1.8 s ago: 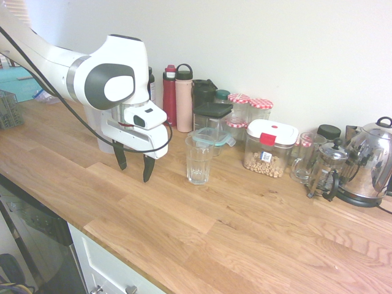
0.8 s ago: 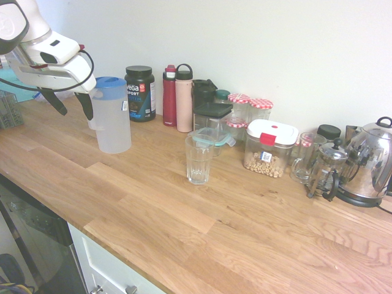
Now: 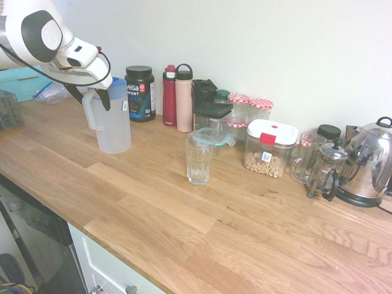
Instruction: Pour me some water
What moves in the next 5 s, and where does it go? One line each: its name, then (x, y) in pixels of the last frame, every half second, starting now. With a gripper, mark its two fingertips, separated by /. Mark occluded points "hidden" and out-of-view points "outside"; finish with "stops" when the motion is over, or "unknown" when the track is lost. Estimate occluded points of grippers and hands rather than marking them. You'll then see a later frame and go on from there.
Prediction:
translucent pitcher with blue lid: (110, 115) (111, 113) (111, 113) (103, 110) (92, 114) (94, 124) (112, 133) (142, 148) (171, 162) (194, 162) (220, 162)
gripper: (108, 106)/(87, 103) (106, 107)/(90, 104) (99, 106)/(93, 105) (92, 102)/(91, 102) (69, 101)/(67, 100) (62, 118)/(60, 117) (96, 123)/(94, 122) (115, 154)/(112, 153) (173, 170)/(169, 169) (204, 141)/(201, 141) (231, 130)/(228, 131)

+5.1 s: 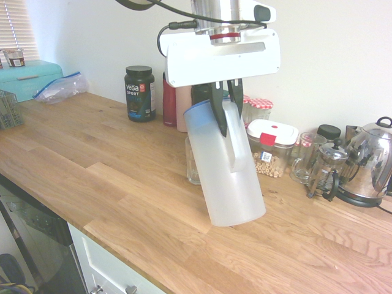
translucent pitcher with blue lid: (224, 162) (221, 164) (226, 163) (229, 158) (229, 140) (205, 151) (177, 144) (155, 131) (132, 118) (111, 106) (111, 110)
gripper: (231, 128)/(228, 129) (222, 127)/(219, 128) (226, 126)/(223, 127) (229, 123)/(227, 124) (231, 108)/(227, 109) (205, 131)/(201, 131) (165, 135)/(162, 134) (120, 97)/(117, 97) (77, 90)/(75, 90) (98, 100)/(96, 99) (96, 103)/(95, 103)

